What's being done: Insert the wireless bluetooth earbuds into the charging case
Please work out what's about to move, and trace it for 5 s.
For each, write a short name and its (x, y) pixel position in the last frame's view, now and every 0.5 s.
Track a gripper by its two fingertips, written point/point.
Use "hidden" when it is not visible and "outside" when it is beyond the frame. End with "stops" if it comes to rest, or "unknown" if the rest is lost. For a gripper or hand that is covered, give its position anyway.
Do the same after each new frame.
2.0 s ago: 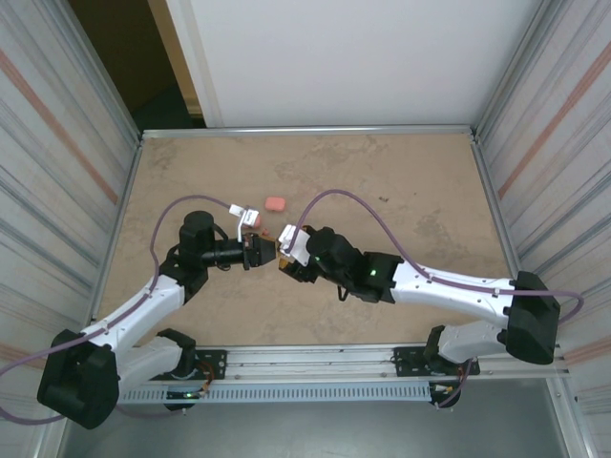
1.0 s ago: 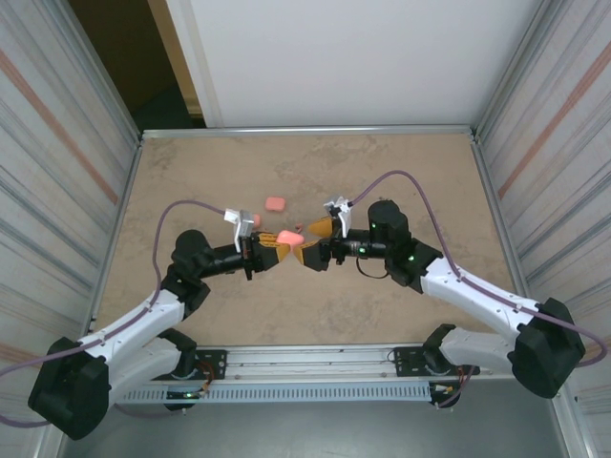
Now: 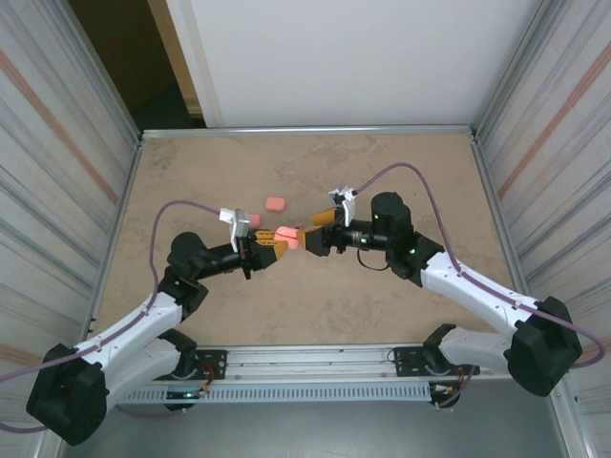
pink charging case: (286, 238) (289, 239) (285, 237) (265, 239) (256, 241) (257, 242) (259, 243) (259, 242) (259, 241) (258, 243) (260, 248)
robot's left gripper: (285, 241)/(287, 246) (287, 244)/(288, 249) (283, 242)/(285, 247) (264, 244)/(267, 249) (255, 247)/(259, 253) (256, 249)/(260, 254) (257, 249)/(261, 254) (257, 248)/(261, 253) (257, 248)/(261, 253) (256, 247)/(260, 252) (258, 254)/(261, 258)
robot's right gripper: (299, 233)/(311, 219) (298, 223)/(311, 210) (305, 218)/(319, 206) (300, 218)/(314, 212) (276, 221)/(289, 217) (264, 223)/(276, 220) (258, 228)/(269, 224) (258, 231)/(268, 227) (260, 233)/(266, 230) (265, 235)/(269, 232) (285, 218)/(290, 215)

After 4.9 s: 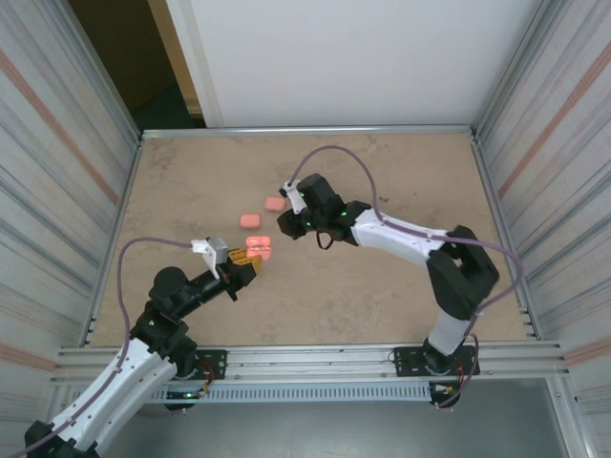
pink charging case: (258, 248) (267, 246) (275, 246) (278, 247) (277, 247) (277, 247) (276, 247) (275, 247) (274, 246) (271, 244) (267, 240)
pink earbud: hidden (294, 216) (286, 226) (280, 234) (276, 237) (273, 239) (271, 239) (270, 239) (269, 239) (266, 240) (262, 240)
robot's left gripper: (257, 254)/(261, 258) (264, 251)/(267, 255) (274, 251)/(276, 255) (276, 252)/(278, 257) (276, 252)/(278, 257) (276, 252)/(278, 257) (276, 252)/(278, 257) (276, 252)/(278, 257) (274, 252)/(276, 257) (274, 251)/(276, 256) (266, 246)/(268, 252)
robot's right gripper: (280, 221)/(285, 219) (297, 211)/(302, 207) (288, 227)/(293, 222) (281, 234)/(285, 229) (277, 240)/(281, 235) (275, 241)/(279, 236) (275, 239)/(278, 234) (273, 239)/(277, 235) (270, 244)/(274, 238) (266, 245)/(276, 231) (297, 212)/(313, 199)

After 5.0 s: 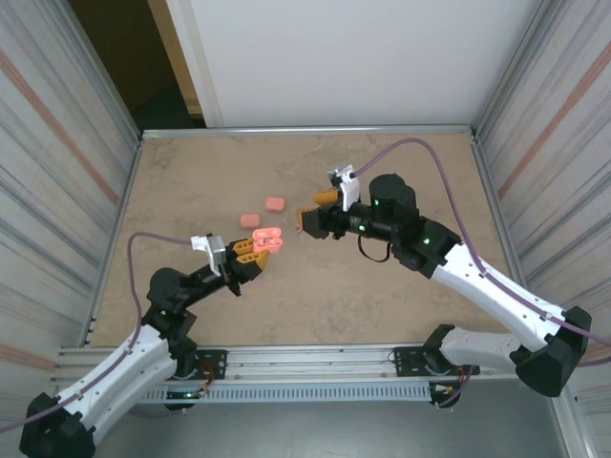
pink charging case: (267, 240) (257, 235) (253, 237) (253, 237) (252, 237) (252, 238) (252, 238) (252, 238) (253, 238) (256, 242) (258, 247)
pink earbud: (262, 240) (251, 239) (246, 241) (246, 242) (246, 242) (246, 242) (246, 242) (246, 242) (246, 242) (250, 246) (253, 249)
robot's left gripper: (265, 246)/(268, 252) (257, 240)/(260, 247) (253, 242)/(256, 249) (252, 243)/(255, 250) (252, 243)/(255, 251) (252, 243)/(256, 251) (252, 243)/(256, 251) (252, 243)/(256, 251) (253, 243)/(256, 251) (256, 247)/(259, 254) (257, 254)/(260, 260)
robot's right gripper: (298, 212)/(314, 199) (308, 219)/(326, 216) (299, 217)/(315, 215) (300, 218)/(315, 218) (297, 219)/(309, 220) (297, 221)/(307, 222) (295, 222)/(303, 223) (293, 225)/(301, 225) (295, 225)/(300, 225) (298, 222)/(302, 222) (306, 207)/(310, 206)

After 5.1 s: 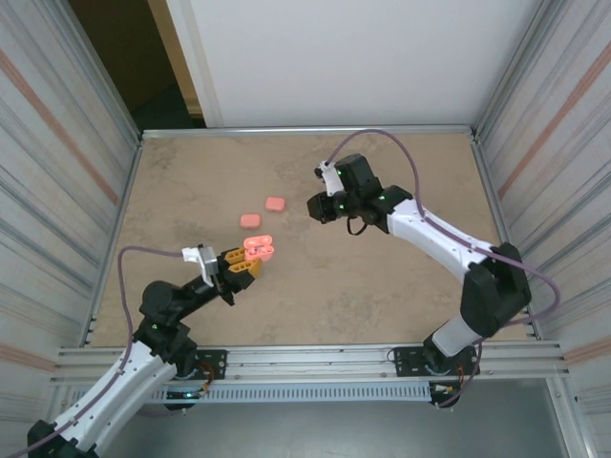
pink charging case: (259, 248) (270, 250) (285, 252) (290, 253) stops
pink earbud: (253, 250) (264, 251) (280, 251) (285, 252) stops
pink earbud: hidden (315, 208) (311, 226) (306, 236) (302, 243) (300, 247) (299, 250) (299, 252) stops
robot's left gripper: (258, 254)/(261, 260) (269, 256)/(271, 261) (283, 257)/(284, 262) (289, 257)/(290, 263) stops
robot's right gripper: (308, 207)/(313, 205) (317, 208)/(322, 204) (313, 226)/(317, 220) (307, 239)/(310, 233) (304, 244)/(307, 237) (303, 248)/(306, 241) (303, 250)/(306, 243) (301, 255)/(304, 247) (302, 258)/(312, 236) (317, 244)/(336, 217) (309, 249)/(322, 228)

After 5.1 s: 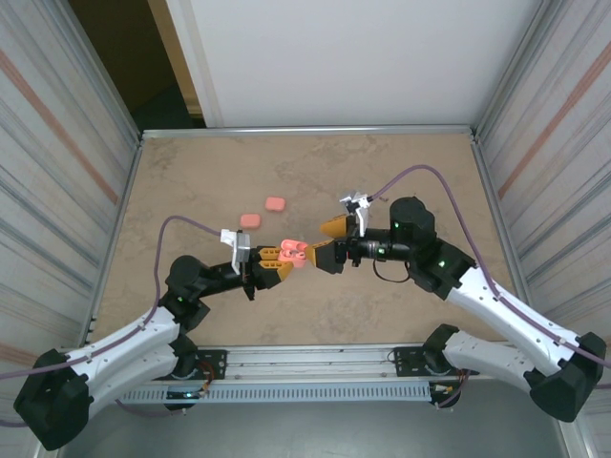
pink charging case: (293, 253) (295, 253) (294, 254) (296, 255) (300, 259) (305, 267) (309, 264) (316, 266) stops
robot's left gripper: (291, 259)/(292, 265) (292, 259)/(293, 265) (292, 258)/(293, 265) (293, 255)/(295, 260) (295, 267)/(299, 269) (302, 270)/(306, 271) (305, 265)/(312, 266) (284, 251)/(301, 255) (198, 220)/(232, 219) (172, 231)/(207, 228) (184, 223)/(217, 224)
robot's right gripper: (307, 249)/(320, 229) (295, 259)/(304, 244) (296, 258)/(303, 244) (306, 252)/(317, 237) (347, 234)/(374, 233) (359, 234)/(386, 237) (362, 233)/(389, 237) (379, 225)/(407, 232) (405, 224)/(437, 230) (413, 214)/(446, 219) (407, 211)/(438, 214)

